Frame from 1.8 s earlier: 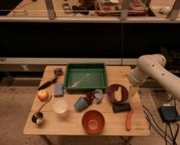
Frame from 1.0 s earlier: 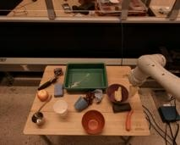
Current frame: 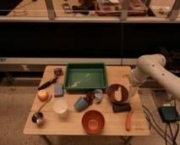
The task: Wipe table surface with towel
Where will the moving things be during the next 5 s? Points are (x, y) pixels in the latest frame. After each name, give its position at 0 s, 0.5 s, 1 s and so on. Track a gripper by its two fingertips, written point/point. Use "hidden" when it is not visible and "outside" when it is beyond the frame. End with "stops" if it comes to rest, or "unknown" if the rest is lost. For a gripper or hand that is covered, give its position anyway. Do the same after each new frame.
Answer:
light blue towel: (98, 96) (98, 96) (98, 96) (98, 96) (98, 96) (98, 96) (98, 96) (98, 96) (98, 97) (98, 96) (103, 96)
robot's right gripper: (129, 94)/(123, 77) (129, 94)/(123, 77) (129, 94)/(123, 77) (121, 95)/(114, 78) (113, 94)/(107, 83) (111, 98)/(103, 85) (106, 101)/(97, 88) (105, 102)/(96, 89) (104, 101)/(95, 89) (101, 98)/(97, 93) (105, 98)/(103, 95)

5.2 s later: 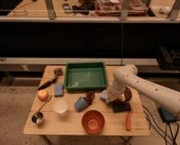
light blue towel: (105, 97) (116, 105) (110, 104) (100, 104) (105, 106) (113, 103) (108, 101) (104, 103) (109, 106) (111, 104) (105, 98)
purple bowl: (121, 94) (127, 94) (127, 95) stops
peeled banana: (121, 95) hidden (128, 95) (128, 95) (129, 96) (129, 96) (129, 96) (128, 96) hidden hidden (128, 95)
black rectangular sponge: (122, 107) (127, 110) stops
robot's right gripper: (110, 99)/(108, 96) (122, 104)/(119, 100) (117, 101)/(114, 98) (105, 105)/(102, 101) (111, 107)/(107, 104) (119, 102)/(116, 98) (110, 99)/(107, 96) (104, 104)/(101, 101) (111, 106)/(108, 102) (115, 104)/(112, 101) (107, 97)/(104, 94)

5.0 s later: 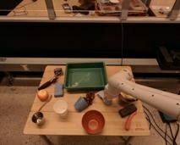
light blue towel: (105, 98) (103, 101) (105, 103) (108, 99) (104, 99) (105, 103) (114, 103) (106, 101) (103, 101) (109, 108) (112, 108)
robot's right gripper: (107, 97)/(104, 94) (105, 101)/(102, 98) (112, 106)/(109, 103) (115, 100)/(112, 96) (105, 97)/(103, 94) (107, 104)/(104, 101) (118, 103)/(114, 100) (110, 100)/(107, 97) (104, 101)/(101, 98) (112, 109)/(109, 106) (116, 109)/(112, 106)

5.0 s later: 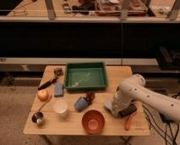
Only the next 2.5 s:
light blue towel: (112, 108) (107, 102) (101, 100) (98, 107) (108, 110) (113, 103)
robot's right gripper: (116, 109)/(112, 106) (110, 101)/(107, 98) (101, 100)/(98, 97) (103, 107)/(99, 104) (113, 111)/(109, 108) (117, 103)/(114, 99)

